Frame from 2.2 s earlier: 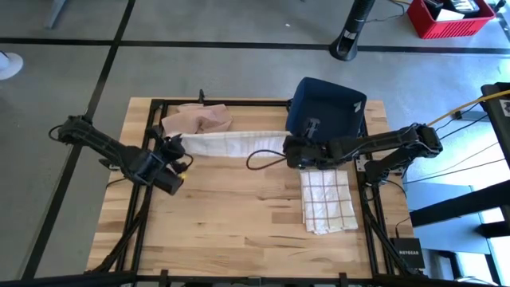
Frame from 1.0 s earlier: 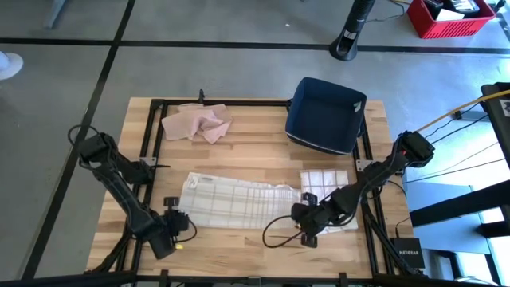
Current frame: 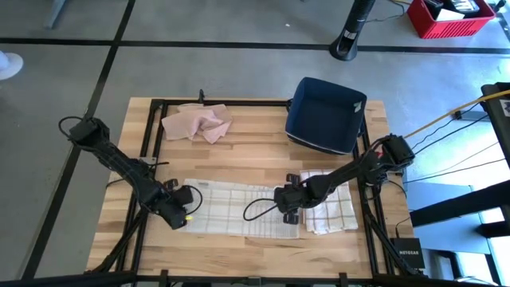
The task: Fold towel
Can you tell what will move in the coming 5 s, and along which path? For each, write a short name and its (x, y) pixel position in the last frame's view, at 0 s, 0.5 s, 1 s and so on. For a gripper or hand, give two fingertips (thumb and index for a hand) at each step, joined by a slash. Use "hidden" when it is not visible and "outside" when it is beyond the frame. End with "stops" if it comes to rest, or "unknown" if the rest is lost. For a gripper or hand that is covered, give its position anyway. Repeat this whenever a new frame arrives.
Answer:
white towel with faint checks: (238, 209) (235, 215) (235, 215) (235, 215) (235, 215) (234, 215) (234, 211) (233, 202) (232, 195) stops
robot's left gripper: (185, 203)/(186, 210) (198, 183)/(199, 191) (194, 186)/(195, 194) (197, 187)/(197, 195) (198, 190)/(198, 197) (196, 195)/(196, 200) (195, 199)/(195, 200) (189, 185)/(189, 185) (191, 176)/(191, 178) (191, 173)/(193, 180) (195, 194)/(196, 200)
robot's right gripper: (282, 205)/(282, 197) (270, 200)/(272, 192) (278, 203)/(278, 195) (277, 205)/(277, 197) (276, 202)/(276, 202) (275, 201)/(275, 201) (275, 199)/(275, 198) (274, 186)/(274, 185) (272, 175)/(272, 175) (273, 172)/(276, 163) (265, 204)/(265, 194)

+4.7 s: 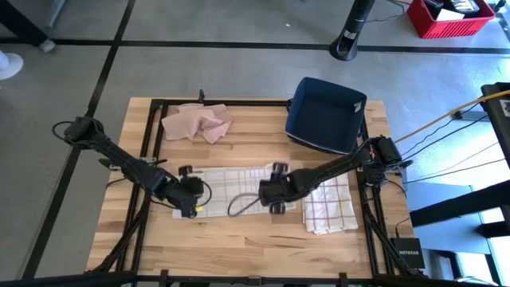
white towel with faint checks: (232, 191) (231, 194) (229, 196) (228, 197) (228, 197) (227, 197) (226, 197) (224, 197) (221, 196) (219, 196) (217, 196)
passer-by's hand: outside outside outside outside outside outside outside (57, 49)/(52, 53) (142, 47)/(137, 53) (234, 60)/(229, 66) (324, 70)/(318, 75)
robot's left gripper: (201, 187)/(202, 194) (191, 196)/(192, 202) (203, 200)/(203, 207) (233, 195)/(233, 202) (239, 195)/(239, 202) (238, 196)/(238, 203) (238, 196)/(238, 203) (238, 196)/(239, 202) (243, 197)/(243, 204) (213, 195)/(214, 201) (230, 199)/(231, 205)
robot's right gripper: (270, 191)/(272, 180) (269, 208)/(269, 198) (271, 208)/(272, 197) (282, 200)/(287, 192) (286, 196)/(293, 191) (275, 193)/(282, 189) (275, 188)/(276, 187) (264, 186)/(265, 185) (257, 182)/(257, 182) (257, 183)/(257, 183) (231, 181)/(232, 180)

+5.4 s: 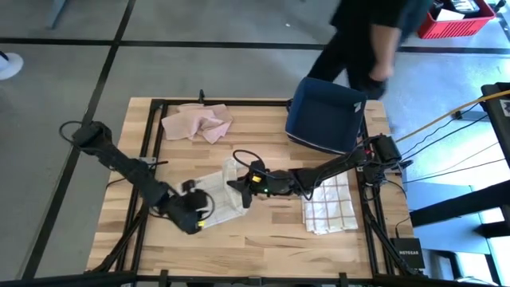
white towel with faint checks: (214, 197) (210, 200) (209, 200) (208, 200) (208, 200) (208, 200) (207, 201) (207, 202) (208, 205) (209, 206) (226, 201)
robot's left gripper: (209, 204)/(210, 211) (193, 204)/(196, 210) (194, 205)/(196, 211) (186, 208)/(187, 215) (192, 200)/(193, 207) (195, 205)/(196, 211) (191, 208)/(192, 215) (207, 178)/(210, 184) (201, 179)/(204, 184) (204, 184)/(206, 190) (202, 184)/(205, 191)
robot's right gripper: (227, 181)/(228, 180) (210, 183)/(211, 183) (203, 191)/(203, 190) (199, 193)/(201, 190) (196, 206)/(198, 198) (220, 197)/(223, 187) (228, 202)/(229, 191) (222, 212)/(224, 202) (227, 212)/(228, 202) (242, 206)/(243, 196) (242, 212)/(241, 202)

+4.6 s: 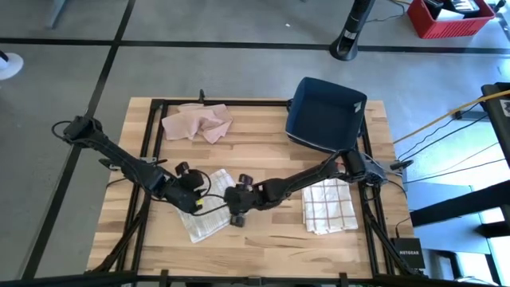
white towel with faint checks: (209, 206) (230, 200) (249, 195) (257, 187) (265, 180) stops
pink cloth: (198, 122) (198, 122) (198, 122) (198, 122) (198, 122) (198, 122) (198, 122) (199, 126) (204, 150) (211, 188) (218, 192)
robot's left gripper: (204, 183)/(206, 190) (202, 184)/(205, 191) (207, 187)/(209, 193) (217, 194)/(218, 200) (208, 191)/(210, 198) (194, 145)/(198, 150) (189, 132)/(193, 136) (190, 136)/(191, 137) (199, 159)/(199, 159) (206, 171)/(206, 171) (210, 192)/(210, 192)
robot's right gripper: (230, 206)/(232, 195) (253, 208)/(251, 198) (261, 202)/(260, 191) (262, 204)/(260, 194) (267, 194)/(265, 184) (247, 207)/(248, 196) (240, 209)/(241, 197) (240, 206)/(241, 195) (236, 201)/(238, 189) (225, 190)/(227, 178) (229, 196)/(231, 184)

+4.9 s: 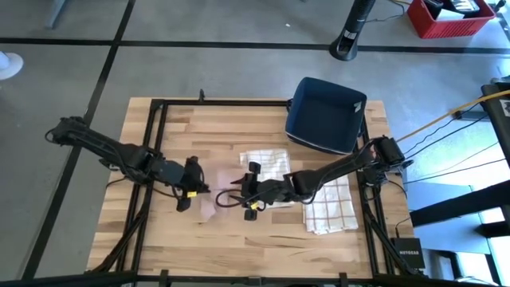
pink cloth: (218, 191) (218, 194) (218, 194) (218, 194) (218, 195) (219, 194) (219, 193) (222, 192) (226, 189) (228, 181) (230, 181)
robot's left gripper: (210, 191)/(210, 191) (209, 195)/(209, 195) (210, 195)/(209, 195) (210, 195)/(210, 195) (209, 195)/(209, 195) (207, 194)/(207, 195) (207, 194)/(207, 195) (207, 194)/(207, 195) (203, 192)/(203, 195) (197, 189)/(198, 194) (218, 191)/(218, 198)
robot's right gripper: (229, 195)/(231, 183) (228, 200)/(229, 188) (230, 194)/(231, 183) (235, 188)/(235, 178) (233, 173)/(233, 172) (247, 182)/(247, 178) (240, 192)/(239, 182) (234, 177)/(234, 176) (236, 156)/(236, 155) (241, 142)/(241, 142) (239, 147)/(239, 146)

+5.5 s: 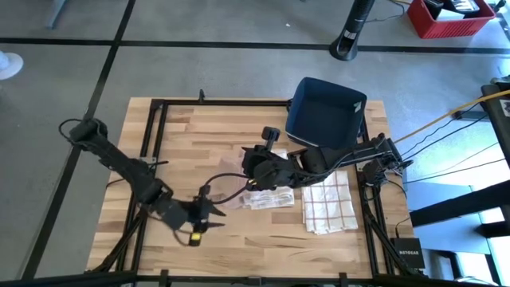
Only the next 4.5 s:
robot's left gripper: (226, 214)/(225, 222) (234, 200)/(235, 208) (234, 184)/(239, 195) (230, 186)/(230, 186) (231, 202)/(232, 207) (234, 181)/(238, 189) (235, 178)/(238, 185) (226, 175)/(226, 175) (198, 171)/(198, 171) (206, 188)/(206, 188)
robot's right gripper: (243, 148)/(243, 148) (245, 148)/(245, 148) (245, 148)/(245, 148) (246, 148)/(246, 148) (246, 148)/(246, 148) (246, 145)/(247, 145) (247, 145)/(247, 144) (249, 146)/(249, 145) (248, 147)/(249, 147) (251, 126)/(252, 126)

